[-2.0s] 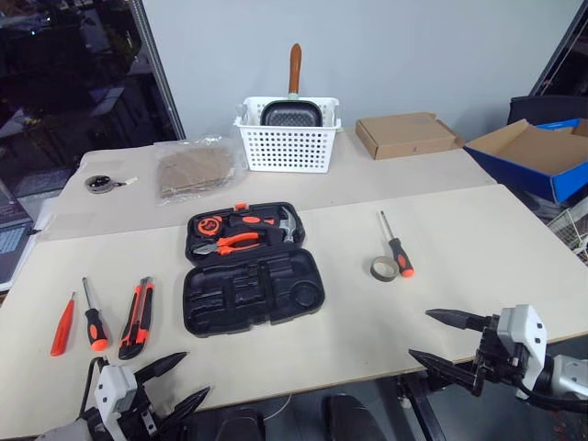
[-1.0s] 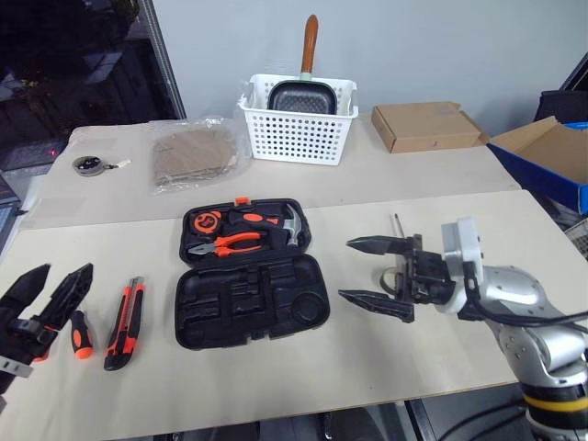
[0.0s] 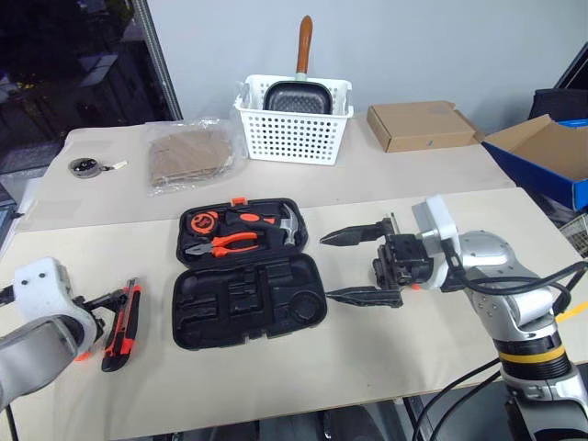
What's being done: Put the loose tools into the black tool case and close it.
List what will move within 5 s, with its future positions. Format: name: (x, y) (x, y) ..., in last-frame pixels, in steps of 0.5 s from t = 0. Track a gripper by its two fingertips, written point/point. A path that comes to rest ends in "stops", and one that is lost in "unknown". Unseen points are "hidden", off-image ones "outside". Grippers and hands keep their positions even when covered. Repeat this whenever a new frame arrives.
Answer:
black and orange screwdriver: (77, 327) (79, 322) (90, 297) (117, 239) (225, 265) (230, 272) (233, 280) (228, 286) (222, 281) (221, 273) (219, 271)
orange and black utility knife: (122, 325) (125, 322) (128, 320) (131, 318) (126, 322) stops
left gripper: (81, 299)/(127, 294) (70, 327)/(106, 309) (86, 307)/(107, 297) (118, 252)/(127, 248) (223, 263)/(226, 269) (214, 273)/(217, 280) (219, 283)/(223, 289) (217, 286)/(220, 293) (214, 279)/(217, 289) (215, 245)/(218, 255) (217, 266)/(222, 271)
right gripper: (320, 241)/(324, 294) (318, 243)/(322, 296) (321, 241)/(322, 293) (330, 236)/(323, 284) (379, 250)/(365, 295) (389, 253)/(374, 297) (385, 248)/(372, 294) (382, 249)/(370, 295) (381, 247)/(369, 293) (373, 246)/(361, 293) (368, 245)/(354, 290)

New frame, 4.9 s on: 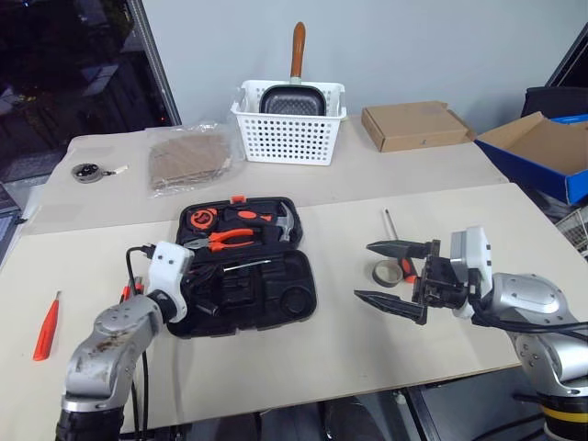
black tool case: (240, 268) (239, 271) (241, 270) (241, 270) (238, 271) (232, 272) (226, 274) (222, 276) stops
black and orange screwdriver: (219, 271) (218, 273) (221, 274) (221, 274) (217, 275) (210, 277) (203, 278) (200, 280) (201, 284) stops
black and orange screwdriver: (401, 250) (397, 250) (402, 249) (406, 250) (374, 255) (316, 263) (259, 271) (252, 279) (250, 284) stops
red tester screwdriver: (48, 328) (52, 333) hidden hidden hidden hidden (25, 343) (21, 346) (18, 349) hidden hidden
orange and black utility knife: (124, 321) (126, 325) (123, 327) (121, 328) (118, 328) (112, 332) (106, 335) stops
left gripper: (217, 266)/(222, 270) (218, 269)/(223, 273) (252, 268)/(263, 302) (268, 270)/(283, 319) (239, 282)/(256, 332) (186, 297)/(206, 346) (133, 312)/(156, 360) (134, 310)/(161, 357) (140, 305)/(167, 350) (139, 300)/(167, 341) (113, 304)/(148, 330)
right gripper: (367, 246)/(354, 292) (373, 239)/(356, 280) (424, 246)/(395, 266) (415, 247)/(398, 252) (375, 252)/(364, 256) (318, 260)/(310, 267) (260, 268)/(256, 277) (254, 275)/(250, 285) (250, 274)/(246, 284) (240, 254)/(236, 265) (256, 251)/(252, 271)

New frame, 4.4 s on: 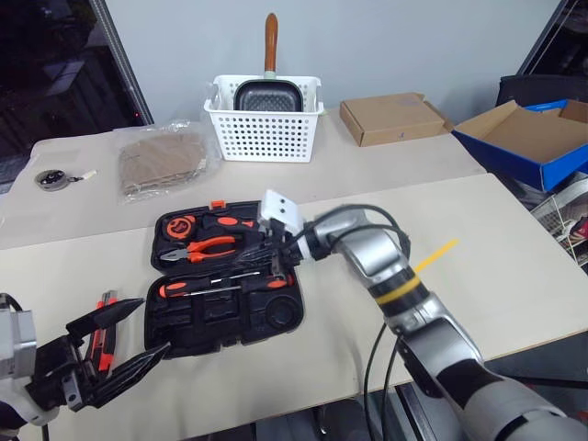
black tool case: (222, 279) (224, 279) (226, 279) (226, 279) (228, 278) (232, 277) (233, 277) stops
black and orange screwdriver: (202, 283) (204, 283) (207, 282) (207, 282) (209, 281) (214, 279) (216, 278) (214, 279) (213, 279) (217, 278) (218, 277)
black and orange screwdriver: (248, 287) (248, 287) (249, 287) (251, 286) (253, 286) (256, 285) stops
red tester screwdriver: hidden hidden hidden hidden (27, 342) (35, 322) (147, 290) (210, 291) (205, 302) (210, 299) (217, 298)
orange and black utility knife: (101, 340) (103, 338) (104, 337) (104, 337) (106, 335) (110, 330) (112, 329) (112, 330) (112, 330) (115, 327) (117, 326)
left gripper: (144, 300)/(171, 344) (118, 303)/(152, 332) (92, 307)/(133, 321) (70, 311)/(117, 311) (40, 330)/(61, 330) (35, 332)/(44, 331) (130, 302)/(138, 309) (185, 294)/(190, 306) (181, 302)/(184, 313) (185, 298)/(189, 310) (193, 295)/(198, 310)
right gripper: (237, 255)/(232, 264) (252, 252)/(249, 270) (268, 249)/(265, 275) (292, 247)/(291, 293) (298, 247)/(300, 300) (302, 247)/(303, 302) (328, 253)/(325, 305) (352, 259)/(345, 309) (358, 260)/(349, 311) stops

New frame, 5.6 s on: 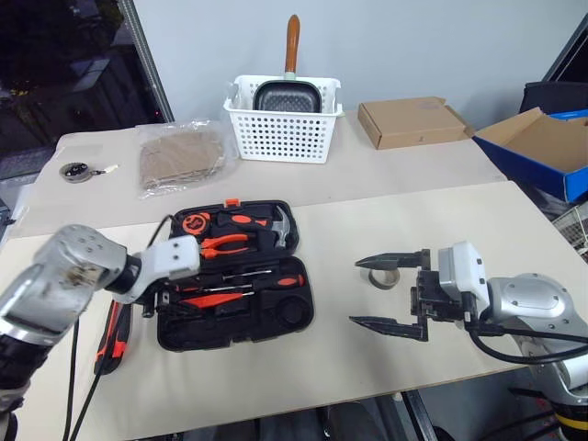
black tool case: (234, 277) (237, 275) (237, 276) (237, 279) (229, 284) (226, 286) (226, 286) (226, 286) (230, 285) (235, 283) (237, 281)
black and orange screwdriver: (216, 278) (219, 277) (219, 278) (218, 281) (209, 288) (206, 289) (206, 289) (206, 289) (210, 288) (216, 286) (217, 285)
red tester screwdriver: (214, 300) (219, 298) (218, 299) (217, 303) (207, 310) (201, 313) (201, 313) (200, 313) (203, 312) (208, 311) (209, 310)
orange and black utility knife: (115, 327) (120, 324) (123, 325) (126, 329) (116, 339) (105, 341) (105, 341) (105, 341) (108, 338) (114, 333) (171, 282)
left gripper: (196, 294)/(204, 313) (226, 291)/(232, 300) (227, 293)/(232, 297) (220, 291)/(224, 296) (209, 292)/(213, 297) (196, 293)/(201, 297) (182, 298)/(188, 301) (168, 302)/(176, 306) (134, 321)/(156, 317) (107, 340)/(134, 333) (159, 286)/(178, 295)
right gripper: (355, 264)/(349, 318) (353, 261)/(347, 314) (353, 261)/(346, 313) (353, 258)/(346, 311) (352, 257)/(346, 309) (350, 254)/(344, 307) (345, 254)/(339, 306) (340, 254)/(335, 306) (334, 255)/(332, 309) stops

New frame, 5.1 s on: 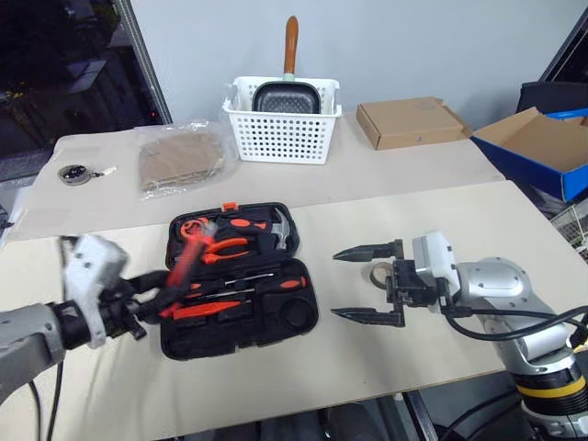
orange and black utility knife: (182, 272) (212, 309) (217, 324) (223, 331) (223, 334) (221, 333) (219, 328) (227, 326) (232, 331) stops
left gripper: (169, 276)/(187, 288) (195, 306)/(210, 326) (200, 322)/(208, 341) (211, 323)/(220, 350) (226, 313)/(238, 338) (234, 314)/(240, 320) (228, 332)/(234, 337) (214, 324)/(221, 331) (222, 313)/(228, 319) (219, 311)/(225, 317) (207, 311)/(212, 318)
right gripper: (333, 257)/(331, 310) (346, 262)/(344, 317) (356, 268)/(356, 326) stops

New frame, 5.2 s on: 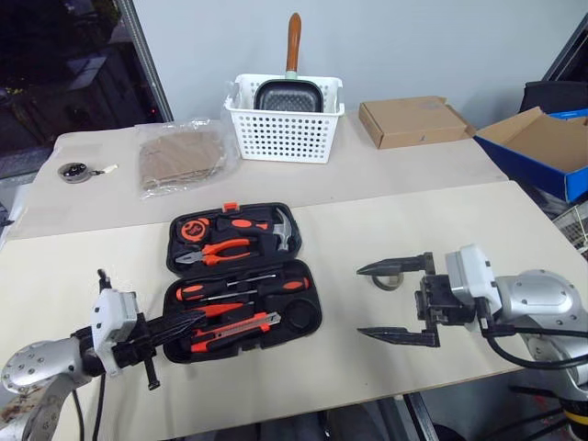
roll of tape: (388, 277) (383, 275) (379, 274) (383, 275) (385, 276) (384, 275) (368, 274) (325, 271) (302, 304) (297, 318) (299, 321)
left gripper: (202, 311)/(207, 318) (218, 324)/(223, 328) (223, 338)/(229, 343) (233, 328)/(238, 334) (249, 309)/(255, 320) (262, 283)/(272, 313) (259, 273)/(274, 320) (241, 272)/(262, 314) (214, 293)/(230, 342) (186, 288)/(202, 327) (155, 265)/(175, 283)
right gripper: (356, 271)/(357, 330) (356, 271)/(356, 328) (356, 271)/(356, 328) (358, 273)/(357, 329) (381, 269)/(371, 316) (404, 265)/(384, 297) (371, 272)/(357, 295) (322, 276)/(316, 288) (303, 309)/(298, 319) (291, 284)/(285, 301) (274, 227)/(265, 254)

